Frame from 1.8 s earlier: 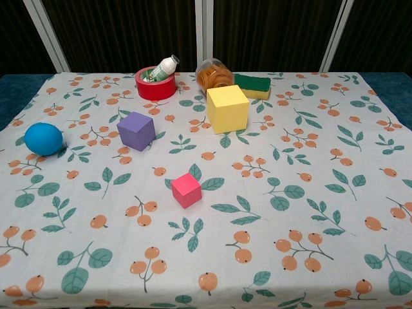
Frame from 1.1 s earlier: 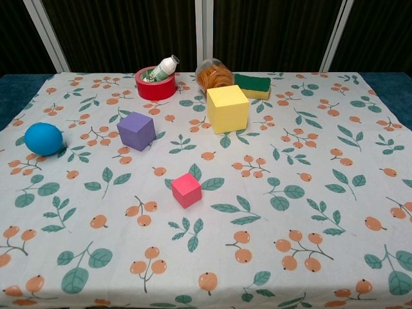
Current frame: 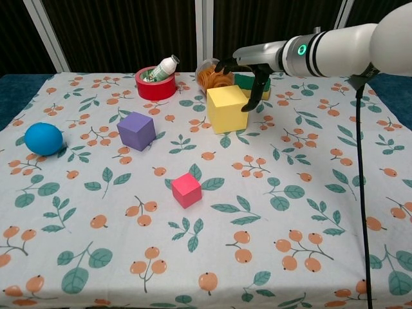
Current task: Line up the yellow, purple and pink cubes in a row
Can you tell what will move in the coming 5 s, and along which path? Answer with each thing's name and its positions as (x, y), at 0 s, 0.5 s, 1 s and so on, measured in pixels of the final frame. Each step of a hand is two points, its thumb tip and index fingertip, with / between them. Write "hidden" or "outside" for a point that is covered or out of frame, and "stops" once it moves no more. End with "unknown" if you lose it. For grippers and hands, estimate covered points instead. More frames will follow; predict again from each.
yellow cube: (227, 109) (228, 108) (222, 115) (214, 115) (200, 112) (191, 115) stops
left robot hand: outside outside outside outside outside outside outside (64, 113)/(87, 67) (98, 129)/(126, 95) (124, 136)/(142, 112) (134, 134)/(149, 108)
right robot hand: (243, 110)/(216, 71) (238, 111)/(217, 84) (233, 119)/(215, 90) (224, 121)/(208, 90) (209, 117)/(195, 84) (233, 102)/(213, 59) outside outside outside outside outside

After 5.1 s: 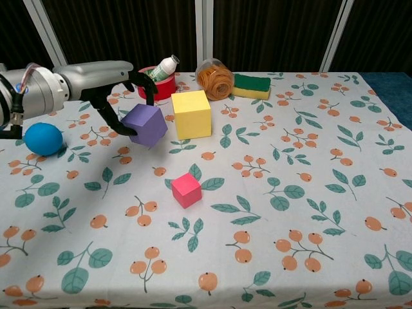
purple cube: (144, 125) (179, 125) (199, 137) (201, 138) (204, 140) (204, 140) (204, 140) (203, 139) (198, 136) (193, 134) (192, 133)
left robot hand: (136, 133)/(150, 107) (168, 134)/(189, 108) (186, 142)/(213, 125) (189, 143)/(215, 127) (192, 142)/(222, 125) (201, 138)/(239, 111) (224, 147)/(264, 113) (224, 146)/(270, 105) (216, 139)/(262, 99) (209, 139)/(254, 101) (200, 144)/(248, 105)

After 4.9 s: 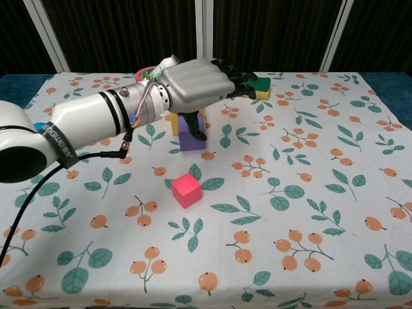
pink cube: (187, 190) (187, 190) (187, 190) (187, 190) (195, 174) (201, 153) (201, 148) (199, 151) stops
left robot hand: (205, 139)/(253, 98) (178, 165)/(229, 133) (172, 190)/(212, 165) (175, 200)/(202, 183) (186, 183)/(208, 170) (193, 161)/(213, 151) (194, 155)/(213, 146) (192, 156)/(214, 147) (202, 150)/(234, 126) (213, 152)/(258, 110) (209, 160)/(259, 115)

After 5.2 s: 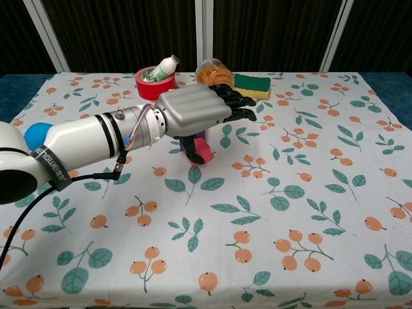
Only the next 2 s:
left robot hand: (203, 162)/(254, 120) (198, 158)/(247, 115) (202, 156)/(247, 109) (154, 92)/(183, 23) outside

